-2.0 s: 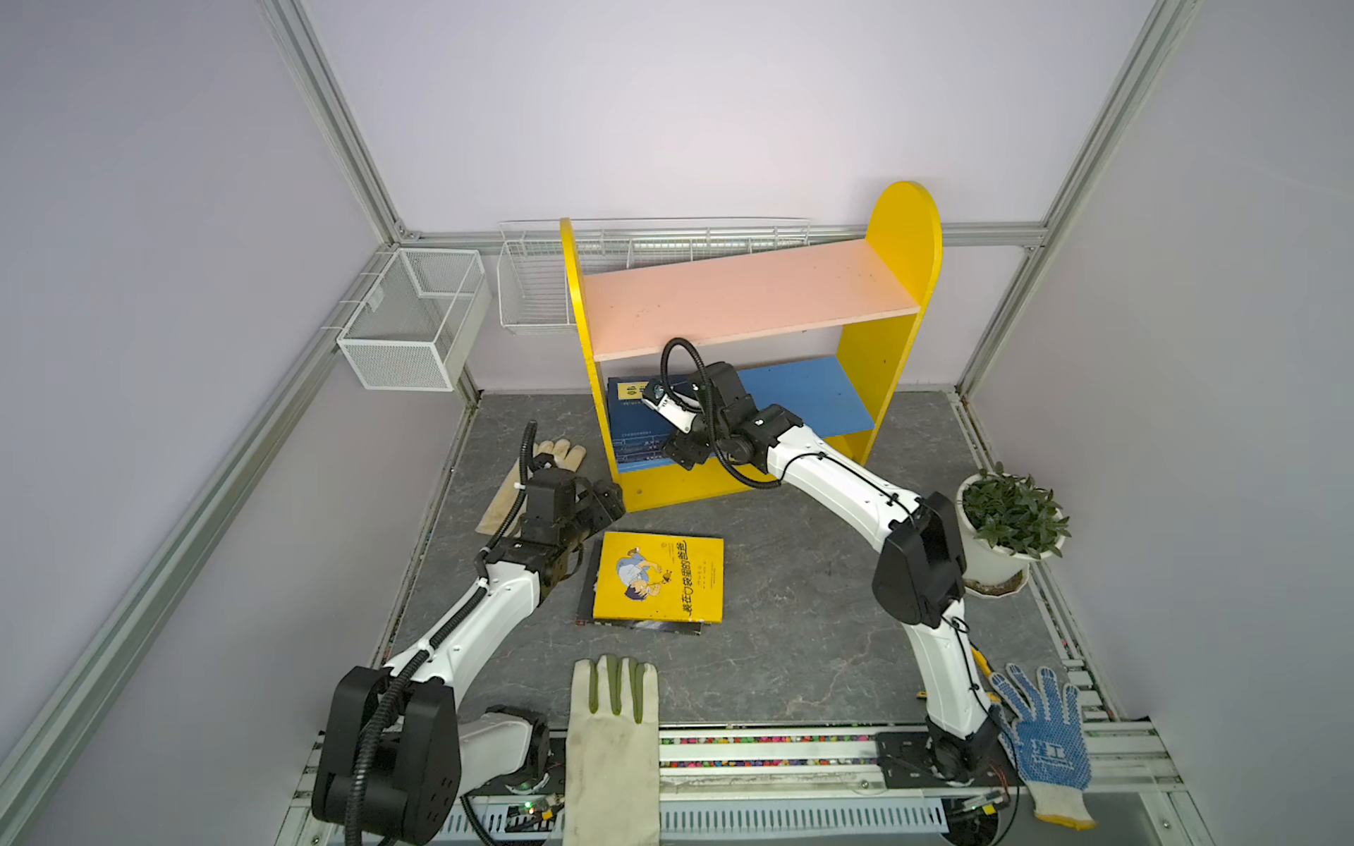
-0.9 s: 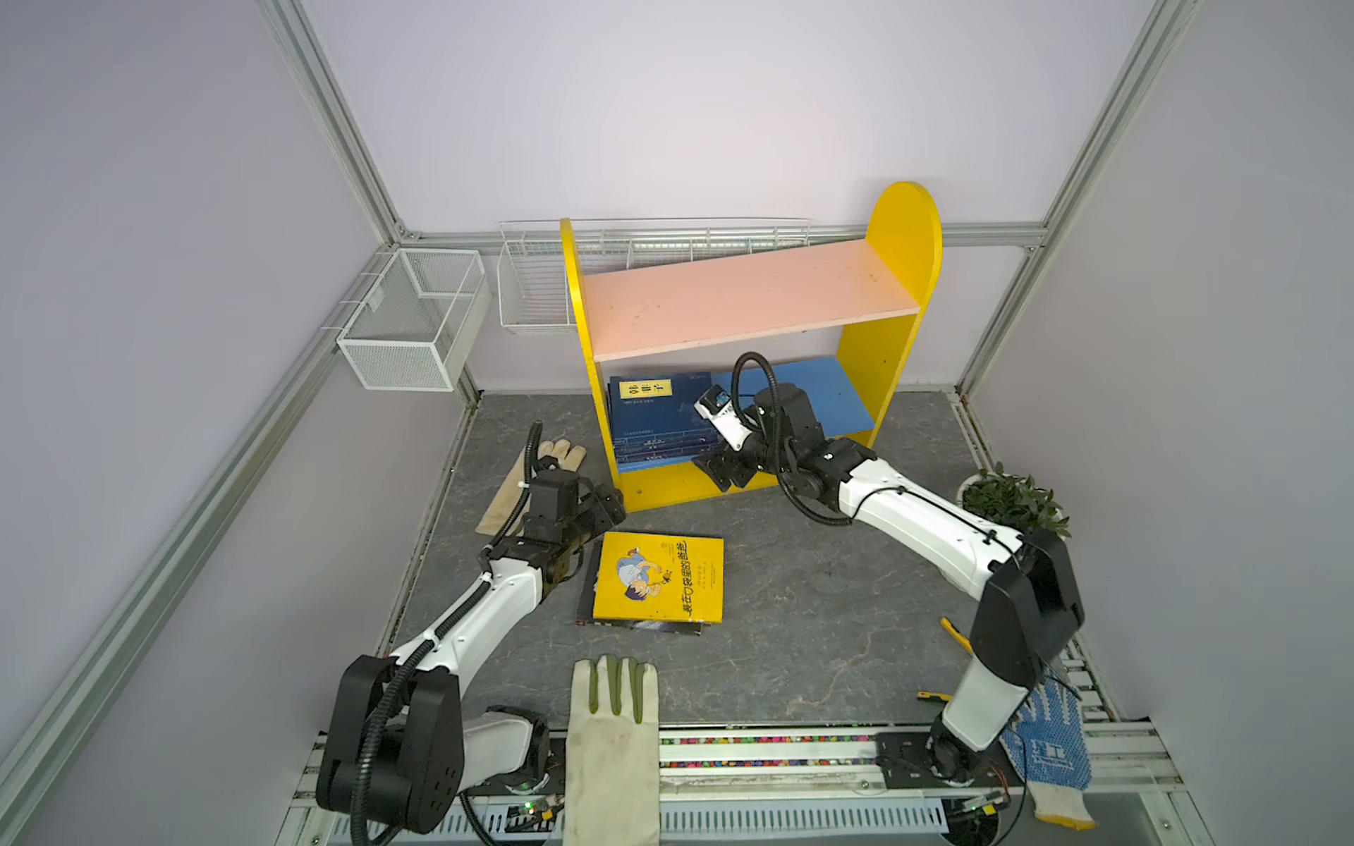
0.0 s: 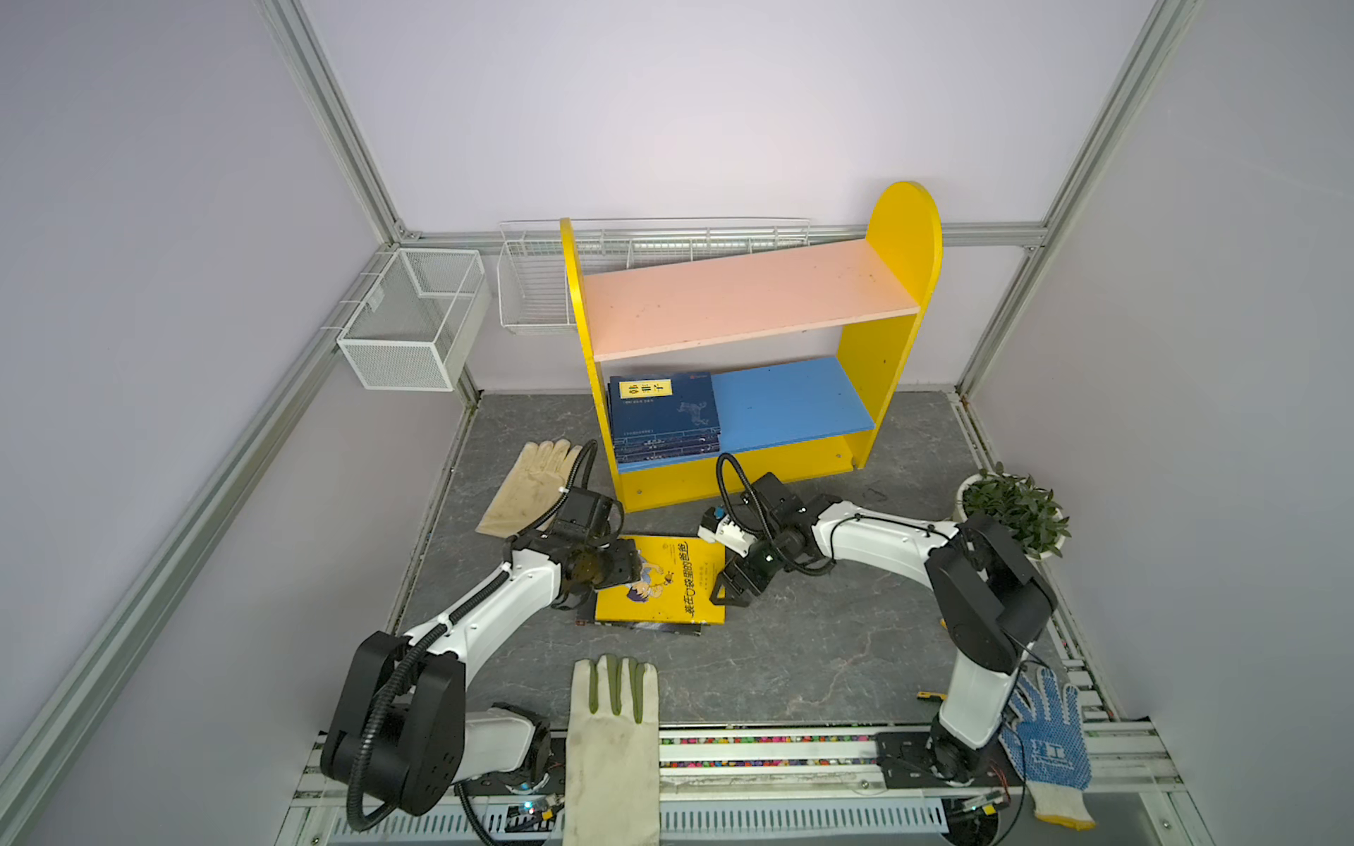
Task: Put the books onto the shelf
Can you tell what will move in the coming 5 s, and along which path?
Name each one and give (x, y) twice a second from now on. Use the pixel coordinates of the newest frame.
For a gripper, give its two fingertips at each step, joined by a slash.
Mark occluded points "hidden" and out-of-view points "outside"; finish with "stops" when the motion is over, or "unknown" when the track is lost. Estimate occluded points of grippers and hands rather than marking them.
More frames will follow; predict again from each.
yellow book: (660, 580) (694, 560) (709, 556) (734, 544) (743, 549) (745, 550) (748, 550) (753, 546) (757, 538) (755, 512) (777, 496)
robot's left gripper: (603, 576)/(640, 567) (632, 572)/(665, 566) (636, 567)/(672, 561) (648, 549)/(687, 540) (659, 550)/(695, 545) (679, 550)/(709, 551) (689, 551)/(717, 556) (701, 543)/(724, 549) (706, 545)/(724, 549) (685, 525)/(719, 528) (701, 528)/(729, 527)
robot's right gripper: (714, 601)/(733, 576) (725, 550)/(743, 536) (738, 536)/(742, 534) (780, 529)/(784, 527) (783, 536)/(804, 533) (788, 541)/(812, 540) (784, 551)/(806, 550) (787, 546)/(807, 547) (796, 529)/(798, 530) (800, 504)/(802, 504) (821, 494)/(822, 495)

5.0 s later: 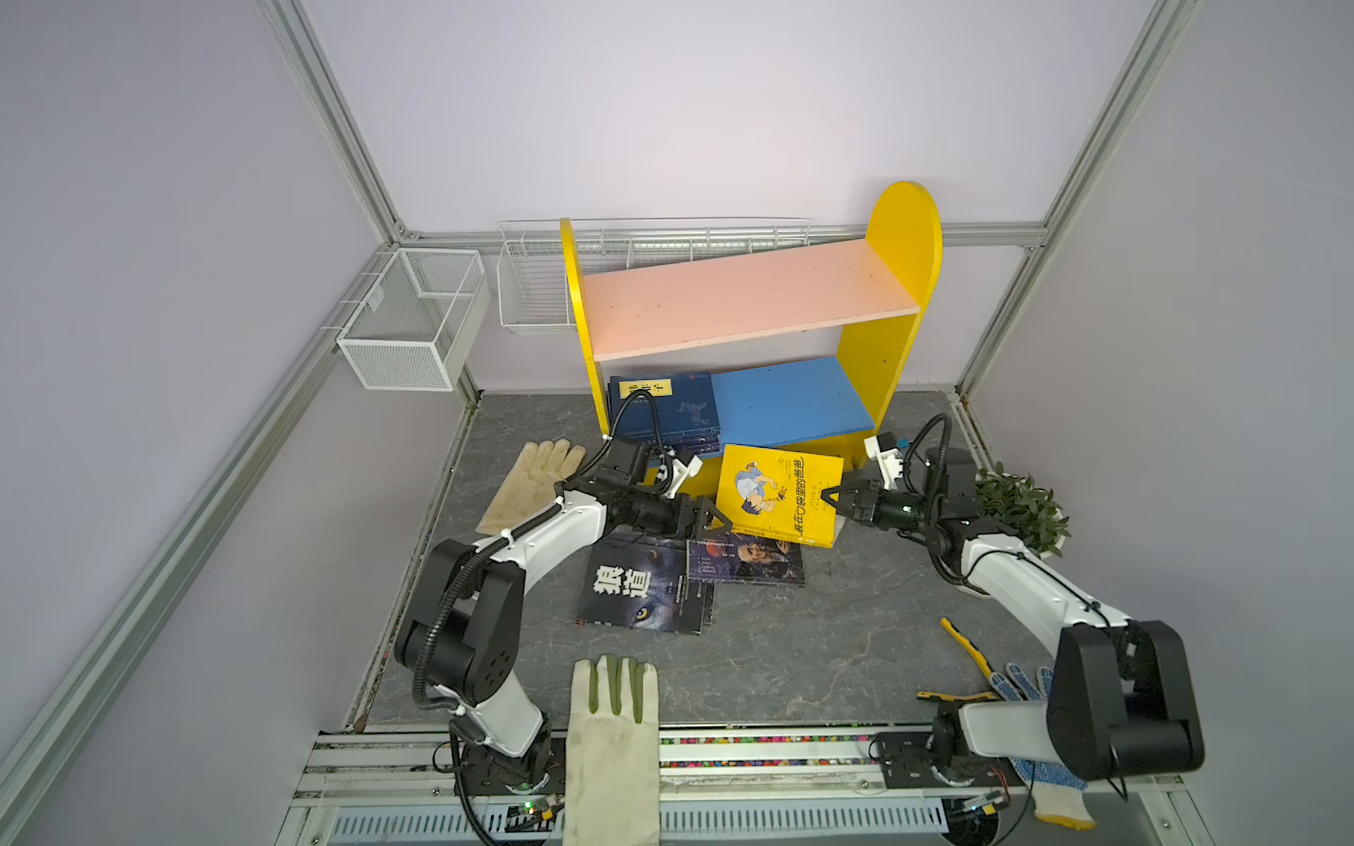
yellow book: (779, 495) (794, 483) (808, 475) (815, 481) (827, 526) (825, 548) (821, 545) (816, 541) (813, 540) (815, 535) (825, 514)
robot's left gripper: (702, 529)/(729, 527) (721, 515)/(746, 513) (742, 512)/(762, 510) (746, 506)/(767, 504) (749, 513)/(777, 518) (759, 496)/(794, 511) (780, 484)/(807, 499) (775, 510)/(791, 521) (778, 527)/(791, 537) (776, 527)/(789, 536) (764, 521)/(781, 533)
robot's right gripper: (822, 494)/(823, 494) (841, 476)/(842, 476) (856, 461)/(857, 461) (863, 455)/(864, 455) (873, 514)/(876, 516) (871, 547)/(904, 568) (853, 576)/(884, 601) (850, 535)/(874, 562) (845, 542)/(870, 566) (831, 543)/(838, 555) (840, 518)/(843, 521)

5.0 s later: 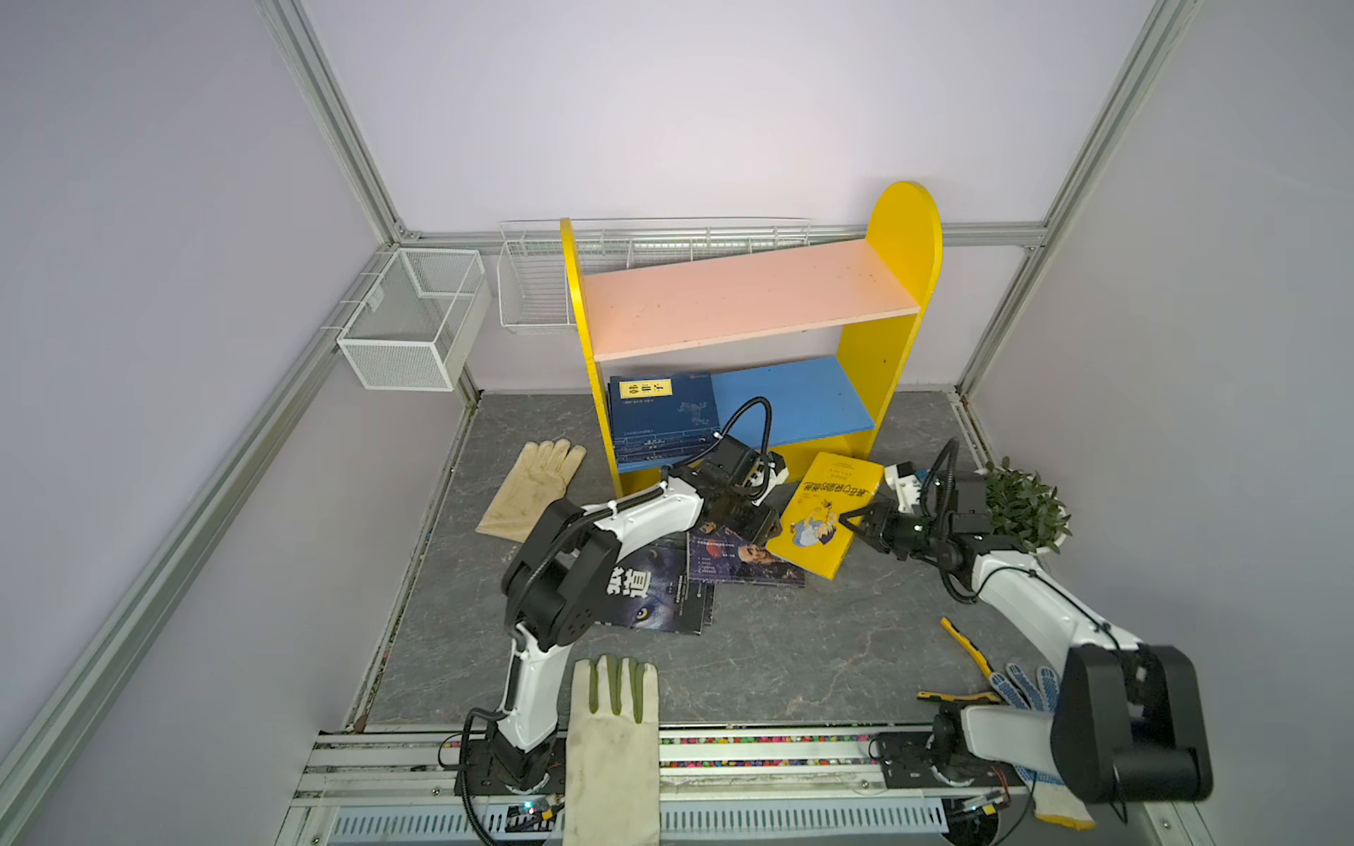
yellow book: (825, 514) (831, 429) (815, 394) (803, 398) stops
purple book with portrait: (745, 546) (745, 546) (745, 546) (745, 546) (745, 546) (745, 546) (745, 546) (747, 546) (754, 548) (766, 540) (774, 487)
robot's left gripper: (764, 521)/(781, 533) (715, 470)/(740, 477) (617, 477)/(644, 469) (615, 485)/(642, 477) (615, 487)/(643, 479) (630, 487)/(659, 482) (669, 519)/(707, 529) (687, 538)/(721, 546) (719, 535)/(723, 536) (735, 521)/(740, 524) (744, 443)/(749, 444)
robot's right gripper: (840, 518)/(843, 521) (844, 445)/(847, 447) (818, 406)/(820, 408) (805, 408)/(808, 412) (805, 400)/(812, 426) (796, 428)/(817, 448) (776, 545)/(804, 548) (779, 562)/(805, 564) (782, 566)/(809, 567) (860, 517)/(895, 529) (858, 473)/(884, 482)

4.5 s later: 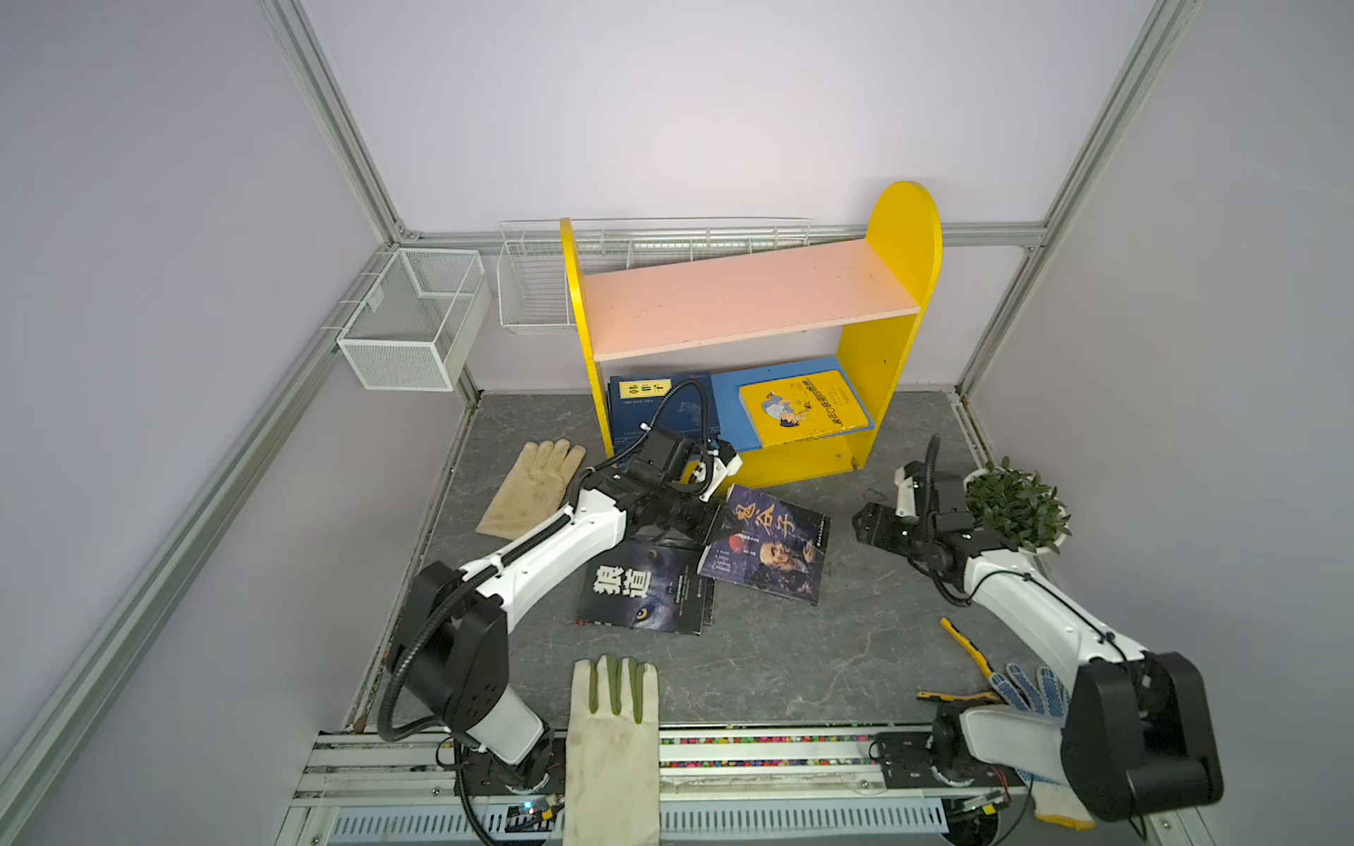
purple book with portrait: (766, 544) (774, 491) (781, 438) (791, 398) (807, 393) stops
robot's left gripper: (734, 524)/(738, 527) (743, 445)/(749, 446) (749, 417)/(754, 417) (751, 410)/(756, 410) (723, 404)/(753, 403) (694, 420)/(728, 419) (686, 436)/(720, 434) (689, 439)/(723, 437) (684, 445)/(718, 442) (651, 465)/(684, 459) (567, 503)/(598, 483)
robot's right gripper: (854, 520)/(888, 531) (860, 474)/(887, 483) (812, 453)/(828, 460) (797, 430)/(800, 432) (812, 421)/(814, 423) (812, 413)/(814, 416) (794, 417)/(806, 430) (801, 434)/(817, 444) (769, 453)/(775, 456) (777, 435)/(784, 438) (757, 398)/(784, 400)

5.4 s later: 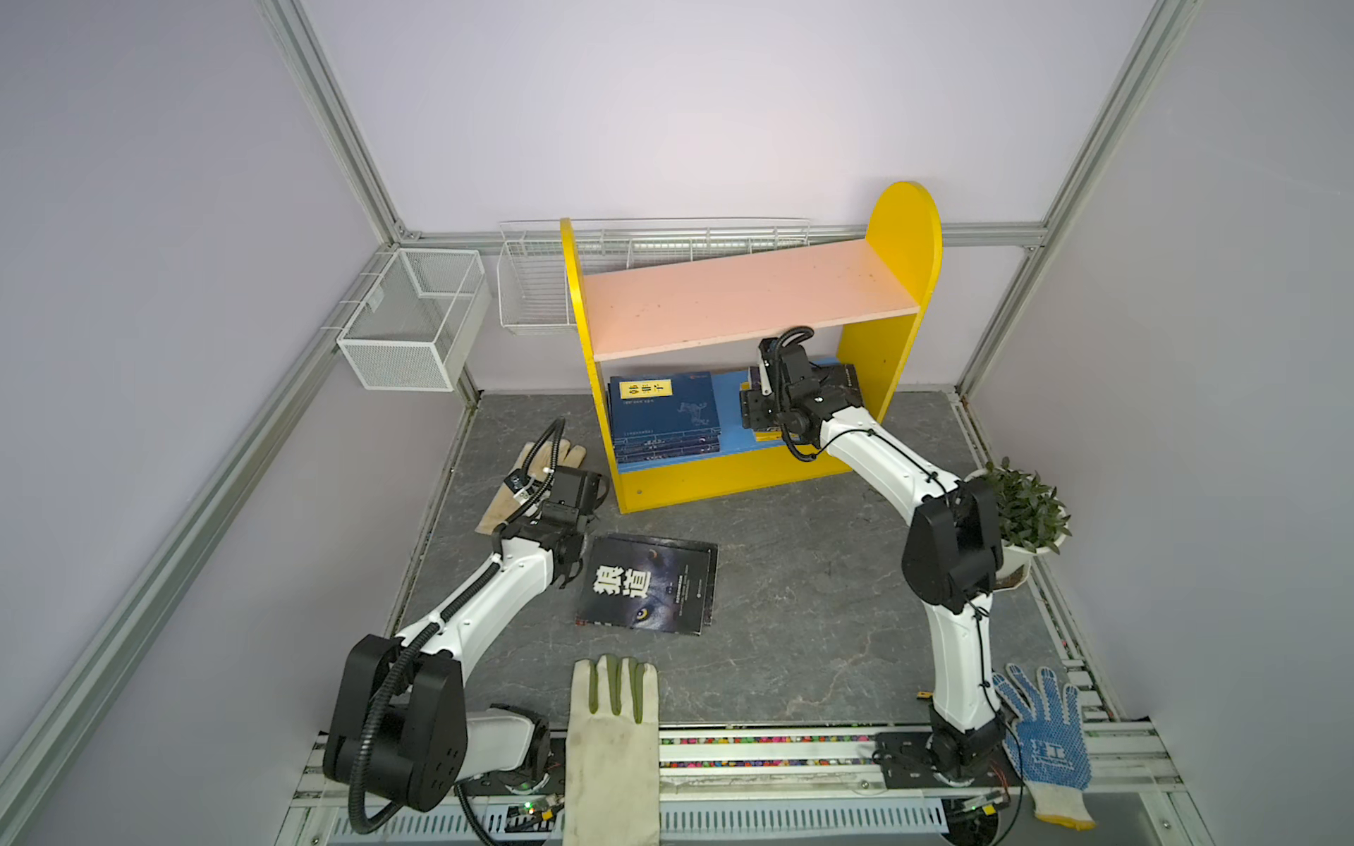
black book with white title: (645, 586) (645, 586) (645, 586) (645, 586) (645, 586) (645, 586) (648, 593) (661, 602) (670, 606) (672, 602) (700, 553)
robot's left gripper: (545, 535)/(573, 511) (551, 542)/(578, 519) (555, 541)/(582, 518) (560, 546)/(587, 524) (561, 544)/(589, 522) (573, 552)/(603, 534) (585, 565)/(616, 550) (608, 576)/(634, 565) (616, 578)/(642, 568) (620, 574)/(639, 567) (627, 549)/(657, 535)
robot's right gripper: (745, 404)/(779, 399) (761, 416)/(793, 411) (770, 423)/(801, 421) (817, 439)/(829, 441) (812, 437)/(824, 440) (811, 431)/(823, 434) (763, 495)/(788, 488) (709, 588)/(724, 569) (730, 594)/(745, 580) (719, 592)/(730, 583) (728, 538)/(730, 536)

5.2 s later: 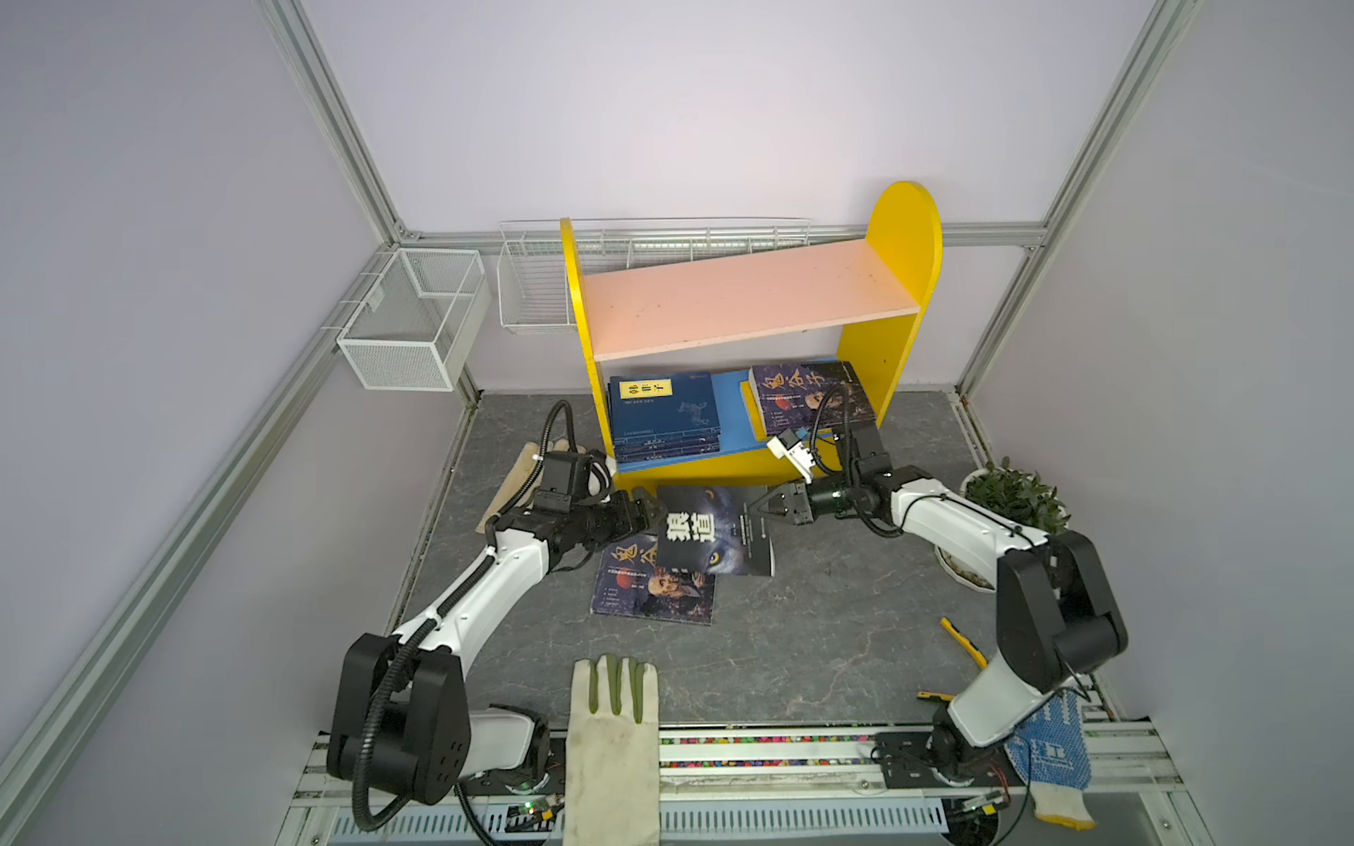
black book with white title: (713, 529) (734, 490) (743, 476) (772, 440) (795, 408) (806, 394) stops
robot's left gripper: (629, 527)/(664, 510) (660, 522)/(686, 506) (685, 496)/(686, 495) (716, 456)/(718, 455) (753, 426)/(756, 425) (768, 417)/(772, 415) (782, 403)/(786, 401) (774, 407)/(813, 385) (758, 419)/(807, 406) (700, 432)/(756, 434) (561, 554)/(615, 530)
robot's right gripper: (750, 511)/(752, 510) (784, 478)/(784, 476) (792, 464)/(792, 463) (866, 420)/(883, 428) (893, 430)/(914, 441) (895, 433)/(916, 443) (897, 432)/(919, 442) (887, 438)/(909, 447) (858, 450)/(882, 456) (747, 524)/(768, 513) (729, 540)/(750, 526)

